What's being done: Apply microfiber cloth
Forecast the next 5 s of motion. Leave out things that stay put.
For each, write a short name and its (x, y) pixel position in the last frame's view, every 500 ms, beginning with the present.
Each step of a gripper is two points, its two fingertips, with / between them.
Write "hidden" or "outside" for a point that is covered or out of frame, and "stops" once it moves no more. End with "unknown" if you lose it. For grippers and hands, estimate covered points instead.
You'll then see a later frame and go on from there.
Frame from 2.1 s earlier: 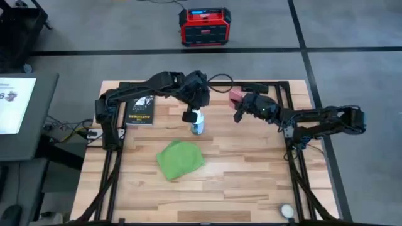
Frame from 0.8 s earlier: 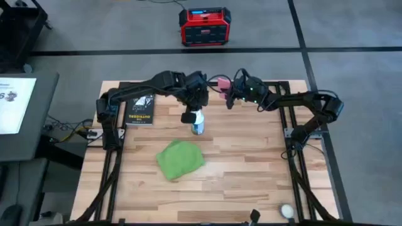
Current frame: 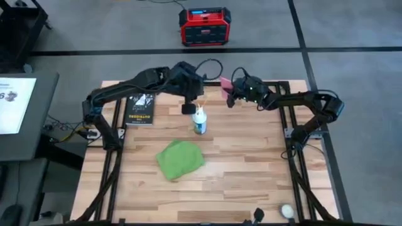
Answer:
green microfiber cloth: (180, 159) (180, 159) (180, 159) (180, 159) (180, 159) (180, 159) (180, 159) (180, 159) (181, 159) (192, 156) (203, 152)
smartphone with pink case: (227, 89) (234, 92) (242, 113) (242, 132) (241, 140) stops
left gripper: (198, 98)/(195, 98) (195, 97)/(195, 98) (181, 126)/(181, 127) (177, 146)/(177, 148) (179, 158)/(179, 159) (182, 163)/(181, 171) (174, 164)/(174, 172) (166, 165)/(167, 173) (167, 163)/(169, 171) (180, 161)/(181, 169) (193, 158)/(195, 164)
right gripper: (223, 89)/(225, 87) (229, 95)/(232, 92) (236, 112)/(238, 111) (236, 131)/(238, 130) (234, 140)/(236, 138) stops

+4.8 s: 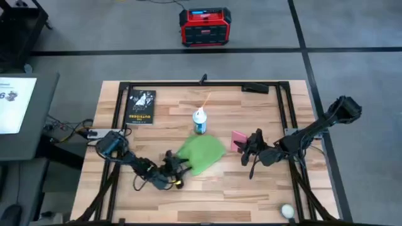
green microfiber cloth: (200, 154) (208, 149) (211, 153) (211, 149) (219, 148) (221, 143) (222, 145) (220, 144) (219, 142) (223, 147) (221, 146)
smartphone with pink case: (241, 142) (241, 143) (240, 140) (233, 133) (231, 133) (231, 137) (230, 135) (230, 137) (230, 136) (230, 134) (229, 140)
left gripper: (189, 159)/(192, 168) (198, 156)/(200, 159) (204, 154)/(206, 156) (209, 148)/(210, 151) (217, 142)/(219, 145) (220, 134)/(221, 137) (222, 141)/(223, 143) (220, 138)/(222, 141) (220, 140)/(221, 143) (222, 142)/(223, 145) (220, 137)/(222, 140)
right gripper: (234, 142)/(236, 140) (234, 143)/(236, 141) (233, 139)/(236, 138) (225, 132)/(228, 131) (223, 132)/(225, 131) (223, 137)/(225, 135) (222, 135)/(224, 134) (222, 138)/(224, 137) (222, 135)/(224, 133) (222, 134)/(224, 132) (222, 141)/(224, 139)

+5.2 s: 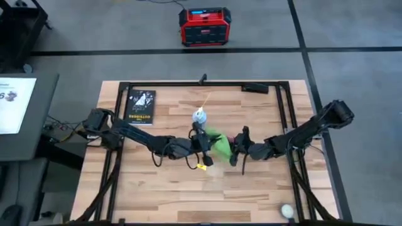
green microfiber cloth: (219, 144) (222, 147) (220, 145) (223, 145) (219, 153) (198, 154) (175, 134) (171, 130) stops
smartphone with pink case: (229, 143) (233, 131) (230, 146) (234, 138) (238, 134) (240, 134) (240, 134) (240, 134) (239, 135) (237, 140) (232, 148)
left gripper: (219, 136)/(220, 138) (222, 143)/(224, 146) (223, 134)/(224, 137) (222, 143)/(223, 146) (215, 150)/(217, 153) (192, 145)/(194, 148) (168, 130)/(171, 132) (167, 125)/(170, 128) (172, 127)/(177, 132) (177, 135)/(182, 142) (182, 148)/(185, 155)
right gripper: (222, 144)/(224, 142) (225, 130)/(228, 129) (224, 146)/(225, 144) (227, 137)/(229, 135) (230, 132)/(232, 131) (232, 133)/(234, 132) (232, 133)/(234, 132) (232, 133)/(234, 132) (231, 134)/(234, 133) (229, 139)/(231, 137) (226, 147)/(227, 145)

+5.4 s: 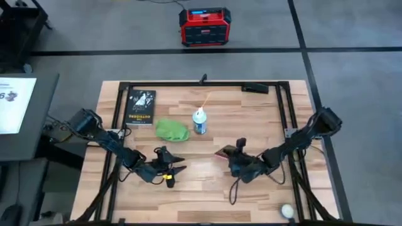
smartphone with pink case: (229, 154) (233, 151) (237, 148) (240, 146) stops
left gripper: (185, 159)/(187, 166) (185, 159)/(187, 166) (185, 159)/(187, 166) (184, 157)/(186, 164) (179, 150)/(180, 154) (168, 145)/(168, 147) (155, 144)/(155, 146) (154, 147)/(154, 149) (157, 143)/(157, 145) (161, 133)/(161, 135) (164, 128)/(164, 130)
right gripper: (224, 154)/(224, 151) (228, 152)/(227, 149) (233, 151)/(231, 147) (237, 149)/(235, 145) (238, 147)/(238, 144) (245, 142)/(245, 140) (255, 139)/(255, 137) (258, 144)/(258, 142) (254, 144)/(254, 142) (249, 134)/(249, 132) (246, 130)/(246, 129)

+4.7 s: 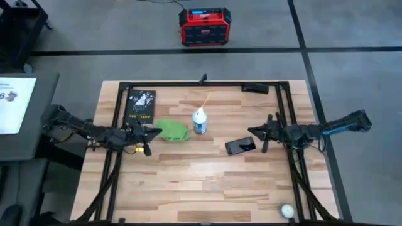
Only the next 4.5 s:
left gripper: (162, 129)/(162, 131) (163, 125)/(163, 126) (160, 123)/(160, 124) stops

